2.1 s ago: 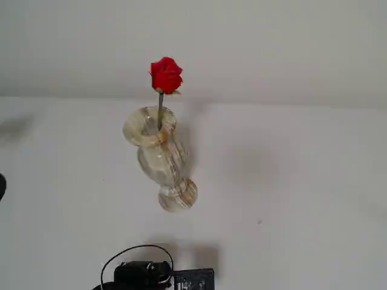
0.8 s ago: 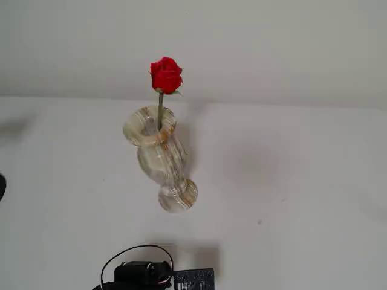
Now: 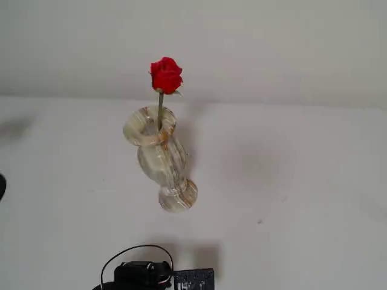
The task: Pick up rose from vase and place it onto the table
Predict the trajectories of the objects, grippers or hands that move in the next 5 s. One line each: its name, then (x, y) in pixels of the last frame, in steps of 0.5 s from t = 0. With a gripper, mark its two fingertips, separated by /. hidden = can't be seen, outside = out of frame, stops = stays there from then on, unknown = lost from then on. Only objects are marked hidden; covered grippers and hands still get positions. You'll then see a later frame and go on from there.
red rose with stem: (163, 103) (163, 103) (163, 103) (163, 103) (163, 103) (164, 95) (153, 61) (195, 100) (233, 199) (225, 231) (213, 240)
black robot gripper: (164, 271)/(164, 265) (162, 230)/(140, 226) (169, 156)/(133, 152) (178, 114)/(143, 109) (181, 104)/(152, 98) (174, 85)/(162, 83) (163, 40)/(152, 40) (190, 77)/(180, 78) (227, 177)/(218, 177) (222, 213)/(212, 214) (216, 223)/(200, 227)

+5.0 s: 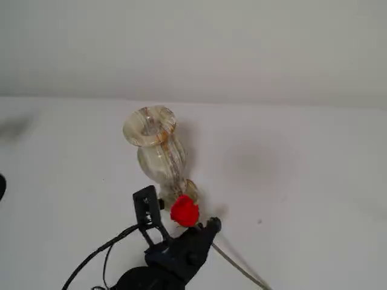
red rose with stem: (213, 240) (232, 224) (246, 220) (256, 225) (262, 223) stops
black robot gripper: (216, 223)/(200, 227) (242, 200)/(217, 203) (263, 187)/(231, 194) (281, 182)/(242, 195) (254, 164)/(223, 172) (181, 126)/(169, 121) (154, 203)/(145, 190) (172, 251)/(170, 244) (172, 259)/(171, 253) stops

